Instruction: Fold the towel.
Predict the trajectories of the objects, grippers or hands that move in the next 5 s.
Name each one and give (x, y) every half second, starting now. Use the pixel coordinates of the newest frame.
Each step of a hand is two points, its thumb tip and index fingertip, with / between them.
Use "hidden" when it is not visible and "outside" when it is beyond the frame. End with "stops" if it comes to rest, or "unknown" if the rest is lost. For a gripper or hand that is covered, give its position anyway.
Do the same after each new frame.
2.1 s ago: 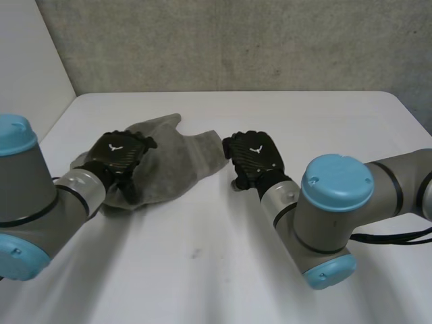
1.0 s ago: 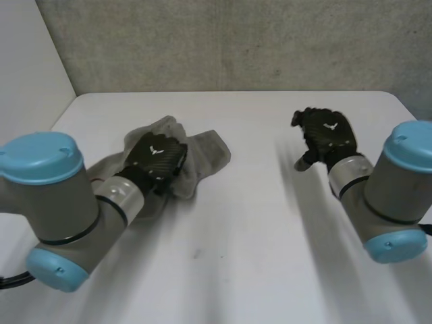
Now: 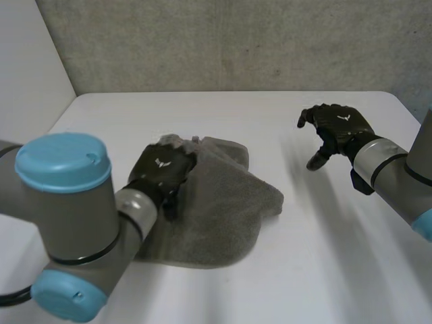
grey towel: (205, 202) (205, 202) (205, 202) (205, 201) (207, 194) (208, 188) (211, 179) (255, 157) (246, 202) stops
left robot hand: (171, 217)/(194, 164) (144, 275)/(167, 219) (130, 262)/(153, 217) (134, 253)/(155, 213) (136, 215)/(151, 187) (120, 169)/(130, 150) (104, 159)/(114, 139) (95, 147)/(106, 127) (115, 175)/(124, 159) stops
right robot hand: (311, 167)/(300, 126) (294, 223)/(262, 177) (287, 227)/(254, 181) (290, 228)/(257, 182) (292, 227)/(262, 179) (294, 217)/(276, 168) (272, 178)/(266, 160) (308, 99)/(297, 75) (300, 172)/(277, 127) (312, 236)/(290, 200) (337, 251)/(315, 215)

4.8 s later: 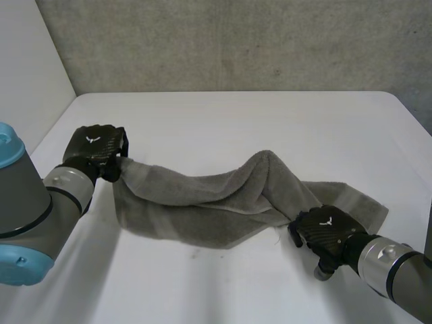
grey towel: (246, 202) (240, 198) (238, 200) (247, 150) (244, 84) (233, 8) (233, 106) (233, 185) stops
left robot hand: (115, 175)/(124, 159) (115, 177)/(124, 160) (116, 181)/(126, 163) (65, 115)/(76, 92) outside outside outside (103, 156)/(110, 143) (101, 153)/(107, 139) stops
right robot hand: (319, 275)/(298, 244) (362, 213)/(340, 172) (352, 219)/(329, 177) (400, 117)/(382, 96) outside outside outside (340, 158)/(322, 134) (347, 174)/(322, 127) (337, 208)/(308, 167) (330, 214)/(302, 180)

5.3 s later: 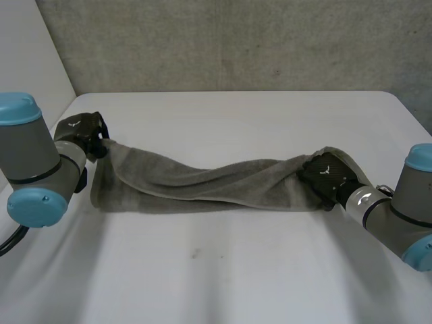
grey towel: (234, 184) (225, 178) (231, 133) (221, 187) (216, 129) (224, 158) (226, 167) (226, 167) (230, 163) (242, 155) (225, 163)
left robot hand: (101, 153)/(107, 138) (101, 151)/(106, 136) (57, 104)/(68, 82) (101, 134)/(111, 120) (103, 120)/(111, 107) (115, 164)/(122, 152) (116, 178)/(124, 166) (116, 180)/(124, 166) (104, 170)/(112, 156) (57, 129)/(66, 112) (59, 130)/(70, 112)
right robot hand: (327, 207)/(301, 178) (329, 175)/(311, 150) (395, 99)/(377, 81) (345, 148)/(331, 131) (324, 136)/(313, 115) (315, 187)/(300, 164) (313, 208)/(295, 181) (307, 206)/(287, 179) (320, 173)/(304, 152) (392, 102)/(378, 84) (396, 114)/(376, 95)

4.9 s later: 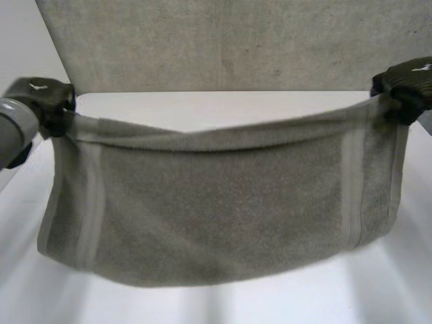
grey towel: (224, 193) (231, 40) (223, 134) (234, 190) (234, 188) (234, 181) (232, 177) (232, 176) (234, 177) (243, 178) (266, 181)
left robot hand: (59, 130)/(70, 112) outside (104, 176)/(111, 162) (83, 223)/(96, 206) (98, 181)/(107, 167) (114, 173)/(121, 150) (111, 173)/(119, 130) (107, 168)/(113, 117) (116, 180)/(119, 124) (121, 188)/(123, 129) (121, 189)/(123, 129)
right robot hand: (396, 114)/(376, 95) outside (354, 166)/(342, 153) (399, 207)/(378, 190) (366, 172)/(351, 156) (346, 157)/(334, 133) (351, 151)/(339, 110) (363, 148)/(351, 107) (369, 172)/(358, 145) (383, 181)/(371, 162) (407, 162)/(396, 144)

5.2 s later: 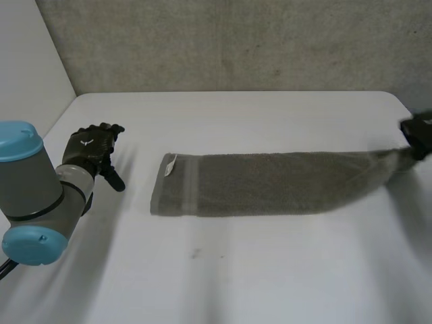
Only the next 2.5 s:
grey towel: (275, 182) (240, 185) (226, 186) (233, 187) (246, 193) (232, 194)
left robot hand: (121, 189)/(123, 130) (120, 187)/(121, 127) (121, 188)/(122, 128) (125, 190)/(127, 129) (132, 179)/(136, 115) (147, 161)/(151, 94)
right robot hand: (417, 155)/(406, 136) (243, 191)/(222, 161) (251, 180)/(227, 128) (296, 193)/(280, 162) (327, 189)/(312, 167) (227, 219)/(197, 188)

